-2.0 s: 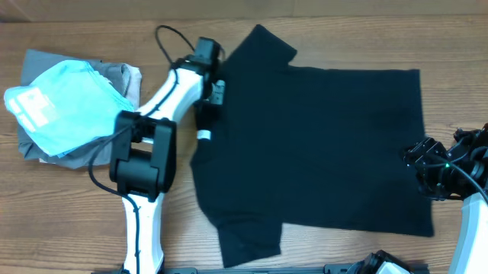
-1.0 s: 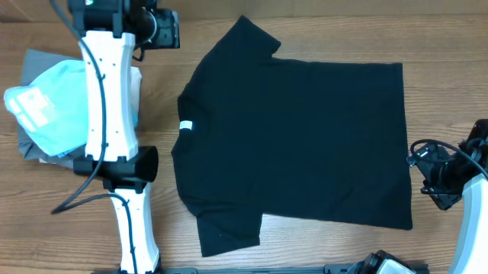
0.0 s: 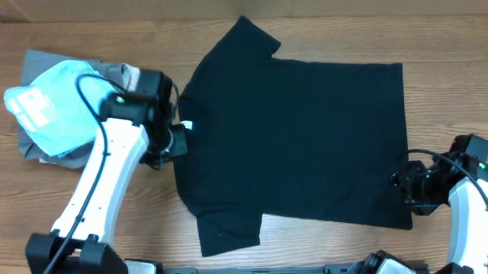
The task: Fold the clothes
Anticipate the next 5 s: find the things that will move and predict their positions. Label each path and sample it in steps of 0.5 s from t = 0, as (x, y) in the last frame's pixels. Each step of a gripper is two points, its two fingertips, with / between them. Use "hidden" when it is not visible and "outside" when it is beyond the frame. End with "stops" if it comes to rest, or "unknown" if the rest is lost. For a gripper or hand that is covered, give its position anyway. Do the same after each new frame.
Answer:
robot's left gripper: (172, 158)/(180, 156) (189, 195)/(200, 192) (209, 236)/(226, 236) (213, 254)/(234, 253) (205, 249)/(225, 247) (212, 247)/(214, 247) (211, 249)/(212, 249) (211, 249)/(211, 249) (211, 249)/(211, 249) (210, 250)/(210, 250) (210, 236)/(211, 236)
robot's right gripper: (387, 180)/(401, 198) (383, 177)/(399, 201) (383, 176)/(398, 201) (384, 176)/(399, 201) (384, 175)/(399, 201) (384, 175)/(399, 200) (400, 184)/(410, 212) (412, 203)/(416, 233) (403, 217)/(404, 235) (405, 231)/(405, 231) (421, 213)/(421, 213)

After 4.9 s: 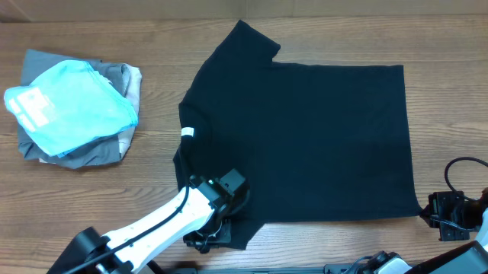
black T-shirt: (285, 140) (290, 130) (292, 124) (294, 120) (295, 117) (295, 117) (294, 117) (294, 117) (293, 117) (286, 120) (275, 123)
robot's left gripper: (209, 245)/(210, 245) (209, 210)/(210, 210) (206, 165)/(208, 165) (211, 141)/(213, 141) (214, 128)/(216, 129) (187, 133)/(222, 138) (173, 164)/(197, 164) (181, 167)/(196, 167) (180, 165)/(192, 166) (160, 163)/(160, 163) (156, 157)/(156, 157)
robot's right gripper: (422, 215)/(422, 215) (414, 189)/(414, 190) (421, 174)/(421, 175) (422, 158)/(422, 158) (419, 157)/(419, 157) (414, 138)/(419, 170) (401, 151)/(410, 184) (400, 153)/(410, 184) (400, 153)/(409, 185) (396, 162)/(408, 194) (374, 176)/(388, 197)

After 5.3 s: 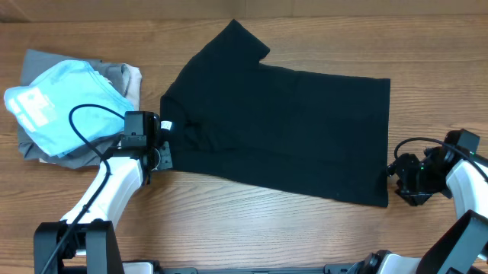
robot's left gripper: (156, 157)/(156, 157) (156, 157)/(156, 157) (157, 157)/(157, 157) (157, 157)/(157, 157) (158, 157)/(158, 157) (158, 157)/(159, 157) (158, 158)/(159, 158) (158, 158)/(159, 158) (158, 158)/(158, 158) (157, 159)/(157, 159) (157, 164)/(170, 163)
robot's right gripper: (381, 172)/(395, 190) (380, 169)/(391, 182) (380, 168)/(389, 179) (380, 170)/(386, 177) (385, 173)/(385, 173) (390, 165)/(391, 167) (382, 163)/(395, 178) (385, 177)/(385, 177) (393, 166)/(393, 166) (393, 150)/(401, 160) (393, 159)/(409, 181)

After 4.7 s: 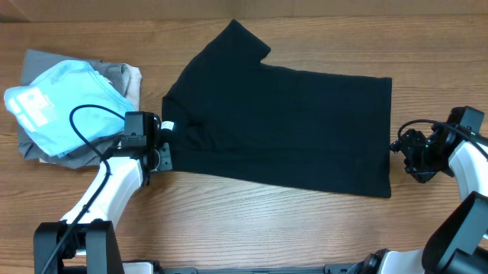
robot's left gripper: (150, 160)/(162, 158) (168, 139)/(178, 139) (206, 140)/(213, 141) (220, 140)/(220, 140) (228, 114)/(228, 114) (223, 119)/(238, 121) (190, 132)/(200, 132) (184, 121)/(199, 121) (195, 110)/(209, 111) (193, 107)/(206, 107) (192, 106)/(205, 106)
robot's right gripper: (390, 148)/(406, 167) (392, 159)/(408, 181) (391, 158)/(406, 180) stops

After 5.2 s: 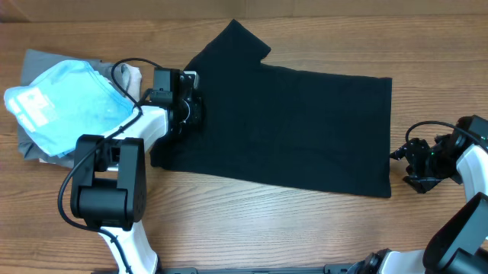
black T-shirt: (273, 122) (273, 122) (273, 120) (273, 119) (272, 119) (268, 119) (265, 119) (263, 119) (269, 123) (283, 129) (287, 131)
robot's left gripper: (194, 108)/(205, 108) (199, 107)/(200, 107) (199, 91)/(199, 91) (184, 95)/(204, 95) (167, 127)/(191, 125) (168, 135)/(170, 135) (156, 144)/(174, 143) (152, 108)/(174, 105) (152, 104)/(175, 102) (161, 106)/(184, 104) (175, 125)/(188, 125)
robot's right gripper: (390, 157)/(404, 178) (390, 157)/(404, 178) (390, 157)/(404, 178) (388, 159)/(404, 182) (372, 171)/(386, 189) (379, 181)/(383, 186) (382, 185)/(392, 201) (374, 173)/(374, 173) (361, 181)/(361, 181) (383, 184)/(388, 190) (381, 151)/(387, 159)

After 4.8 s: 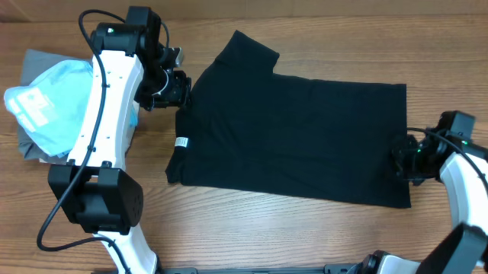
black T-shirt: (287, 131) (287, 131) (284, 132) (271, 137) (264, 139) stops
robot's left gripper: (167, 107)/(190, 106) (194, 150)/(194, 150) (190, 161)/(190, 161) (170, 180)/(170, 180) (167, 152)/(186, 151) (183, 73)/(208, 74) (205, 48)/(226, 50) (207, 52)/(226, 55) (216, 56)/(217, 56) (213, 51)/(213, 51) (211, 65)/(211, 65)
robot's right gripper: (384, 154)/(391, 162) (378, 151)/(386, 161) (376, 153)/(385, 164) (377, 154)/(386, 164) (372, 135)/(382, 145) (374, 93)/(387, 107) (368, 91)/(380, 106) (364, 107)/(378, 122) (366, 108)/(381, 121) (374, 88)/(392, 101) (372, 88)/(388, 101)

